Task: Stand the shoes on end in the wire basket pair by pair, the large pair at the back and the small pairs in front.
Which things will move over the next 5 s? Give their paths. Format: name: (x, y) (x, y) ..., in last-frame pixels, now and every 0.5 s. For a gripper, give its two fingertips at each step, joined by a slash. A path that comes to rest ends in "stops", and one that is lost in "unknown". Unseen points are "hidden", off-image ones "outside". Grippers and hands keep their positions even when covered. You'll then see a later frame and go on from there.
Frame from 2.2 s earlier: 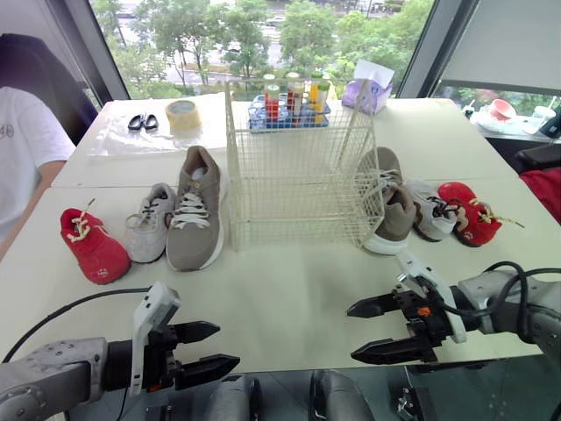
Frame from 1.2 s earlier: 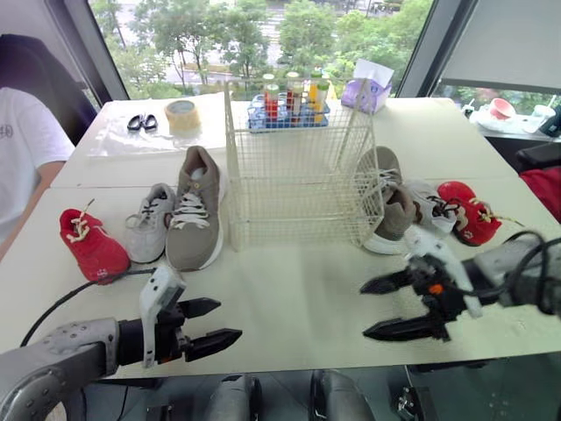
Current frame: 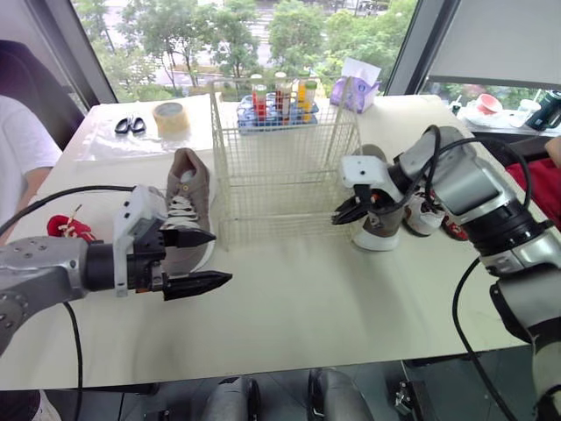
white wire basket: (290, 175) (279, 171) (282, 172) (283, 173) (283, 173) (283, 173) (281, 172) stops
large brown sneaker: (377, 199) (377, 199) (377, 199) (377, 199) (377, 199) (375, 200) (378, 189) (429, 68) (365, 19) (281, 48) (264, 58)
left gripper: (216, 237)/(233, 276) (219, 231)/(236, 270) (229, 232)/(246, 265) (247, 240)/(267, 268) (266, 254)/(289, 284) (259, 254)/(284, 282) (250, 255)/(273, 283) (216, 184)/(231, 199) (151, 66)/(157, 59) (152, 31)/(159, 16) (174, 44)/(184, 28)
right gripper: (334, 212)/(332, 222) (317, 209)/(318, 228) (343, 172)/(335, 201) (394, 142)/(366, 156) (405, 200)/(375, 201) (388, 198)/(373, 200) (394, 194)/(386, 198) (458, 74)/(449, 85) (415, 2)/(408, 12) (340, 26)/(336, 43) outside

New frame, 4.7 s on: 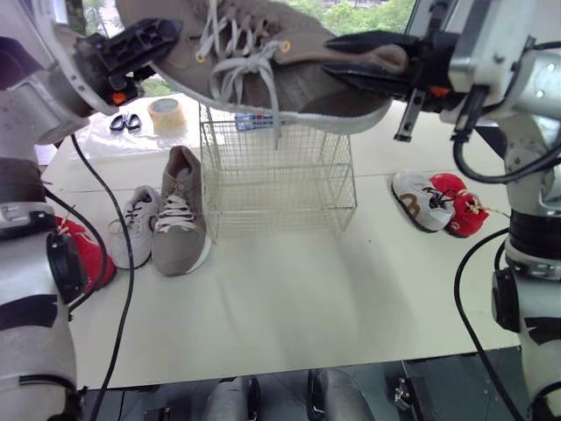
large brown sneaker: (263, 63) (265, 55) (267, 47) (278, 51) (292, 58) (304, 62) (311, 59) (318, 55) (324, 54) (323, 55) (302, 79)
left gripper: (171, 39)/(182, 25) (176, 46)/(185, 31) (181, 53)/(187, 37) (193, 69)/(198, 53) (206, 87)/(212, 72) (214, 105)/(222, 94) (203, 125)/(216, 127) (191, 145)/(211, 159) (183, 161)/(207, 182) (185, 166)/(209, 185) (187, 171)/(211, 189)
right gripper: (324, 44)/(321, 68) outside outside outside outside (339, 45)/(329, 31) (336, 39)/(325, 38) (333, 34)/(321, 45) (334, 31)/(317, 56) (337, 33)/(313, 67) (335, 40)/(312, 78)

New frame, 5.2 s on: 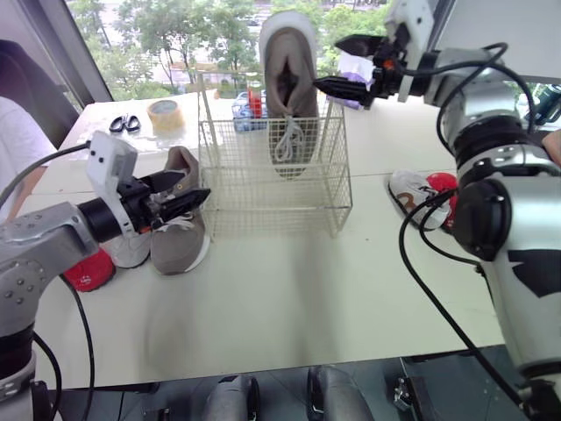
large brown sneaker: (290, 95) (295, 95) (302, 95) (307, 95) (307, 95) (307, 95) (307, 95) (307, 96) (307, 98) stops
large brown sneaker: (182, 214) (182, 214) (186, 211) (189, 207) (182, 166) (185, 39) (232, 20) (238, 40) (242, 63) (246, 87) (249, 102)
small white sneaker: (136, 228) (136, 228) (141, 224) (144, 222) (145, 220) (145, 220) hidden hidden hidden hidden (145, 223)
left gripper: (187, 174)/(211, 190) (152, 149)/(163, 155) (175, 149)/(181, 156) (189, 168)/(192, 174) (175, 124)/(170, 135) (131, 4)/(118, 19) outside outside outside outside (204, 136)/(233, 155)
right gripper: (334, 44)/(313, 82) (355, 99)/(355, 141) (307, 233)/(321, 290) (319, 227)/(320, 281) (351, 188)/(336, 234) (380, 123)/(356, 165) (402, 78)/(367, 113) (398, 84)/(364, 117) (393, 101)/(360, 127) (387, 117)/(356, 138) (418, 135)/(384, 147)

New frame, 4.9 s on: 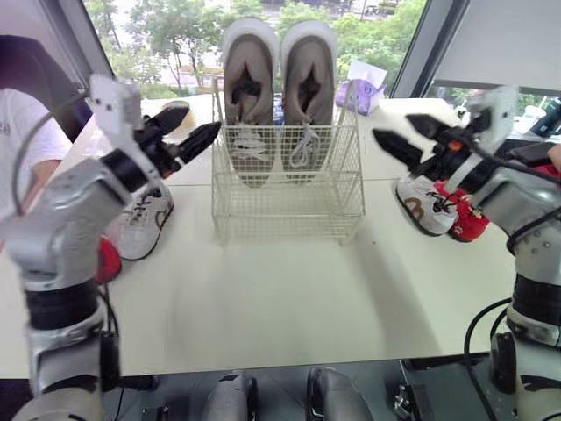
small white sneaker: (427, 205) (427, 205) (427, 205) (424, 206) (437, 118) (449, 31) (365, 52) (279, 92) (280, 96) (277, 68) (276, 64)
left gripper: (189, 107)/(221, 123) (263, 253)/(282, 286) (272, 268)/(293, 303) (267, 260)/(290, 293) (228, 173)/(238, 183) (188, 86)/(187, 73) (191, 73)/(192, 54) (206, 82)/(213, 63) (226, 103)/(238, 91) (232, 91)/(240, 76) (232, 91)/(238, 76)
right gripper: (406, 117)/(373, 132) (467, 209)/(428, 210) (450, 233)/(413, 234) (450, 220)/(411, 225) (452, 120)/(410, 130) (455, 20)/(408, 36) (400, 39)/(365, 76) (343, 76)/(320, 137) (342, 73)/(306, 146) (345, 33)/(328, 42) (350, 19)/(343, 0)

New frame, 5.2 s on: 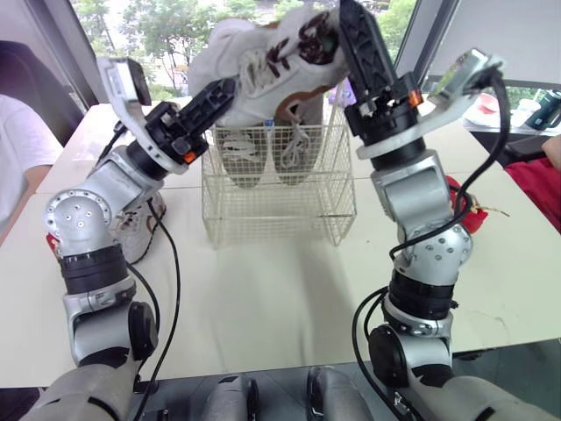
large brown sneaker: (296, 100) (296, 100) (296, 100) (296, 100) (296, 100) (303, 99) stops
small white sneaker: (276, 68) (291, 96) (306, 124) (322, 152) (326, 155) (333, 155) stops
small white sneaker: (136, 227) (136, 227) (136, 227) (136, 227) (136, 227) (139, 225) (141, 224) (140, 223) (132, 173) (118, 48) (222, 61)
left gripper: (230, 95)/(236, 81) (226, 121)/(235, 116) (223, 148)/(235, 151) (220, 175)/(234, 187) (212, 184)/(226, 198) (166, 170)/(176, 178) (144, 170)/(151, 175) (152, 187)/(159, 195) (138, 140)/(138, 145) (107, 9)/(90, 0) (198, 21)/(211, 20)
right gripper: (352, 19)/(346, 0) (338, 53)/(334, 46) (323, 86)/(322, 92) (309, 119)/(309, 139) (323, 82)/(316, 139) (302, 165)/(309, 224) (294, 209)/(304, 270) (300, 199)/(300, 257) (303, 185)/(300, 238) (309, 161)/(303, 210) (319, 171)/(314, 215)

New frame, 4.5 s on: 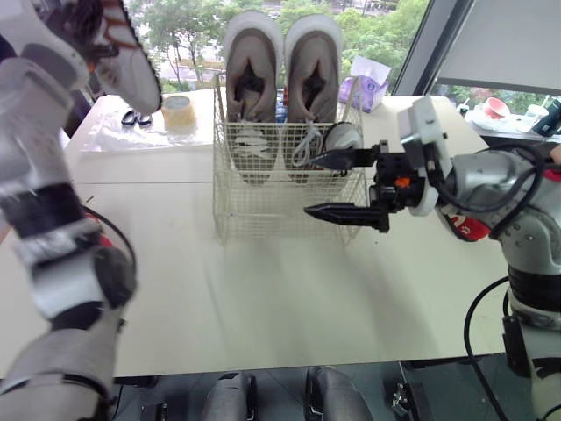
large brown sneaker: (308, 98) (308, 98) (308, 98) (308, 98) (308, 98) (307, 101) (306, 105) (306, 105) (303, 106) (297, 106) (294, 101)
large brown sneaker: (249, 98) (249, 98) (249, 98) (249, 98) (249, 98) (249, 101) (249, 105) (249, 106) (246, 106) (241, 107) (237, 103)
small white sneaker: (118, 48) (222, 61) (245, 87) (248, 116) (251, 146) (252, 154) (252, 156) (252, 157) (249, 158) (245, 159) (240, 158)
small red shoe: (460, 210) (460, 210) (460, 210) (460, 210) (460, 210) (460, 210) (460, 210) (460, 210) (456, 208) (449, 204) (496, 43)
left gripper: (107, 9)/(90, 0) (198, 21)/(211, 20) (218, 48)/(242, 54) (219, 78)/(251, 91) (221, 109)/(259, 128) (237, 170)/(270, 195) (258, 240)/(281, 270) (272, 268)/(294, 303) (269, 270)/(292, 307) (254, 262)/(278, 297) (191, 128)/(204, 136)
right gripper: (309, 161)/(303, 210) (319, 171)/(314, 215) (325, 173)/(318, 214) (329, 172)/(320, 212) (333, 172)/(322, 210) (404, 190)/(381, 211) (491, 212)/(454, 213) (493, 232)/(453, 229) (477, 231)/(442, 230) (464, 216)/(436, 220) (513, 43)/(462, 44)

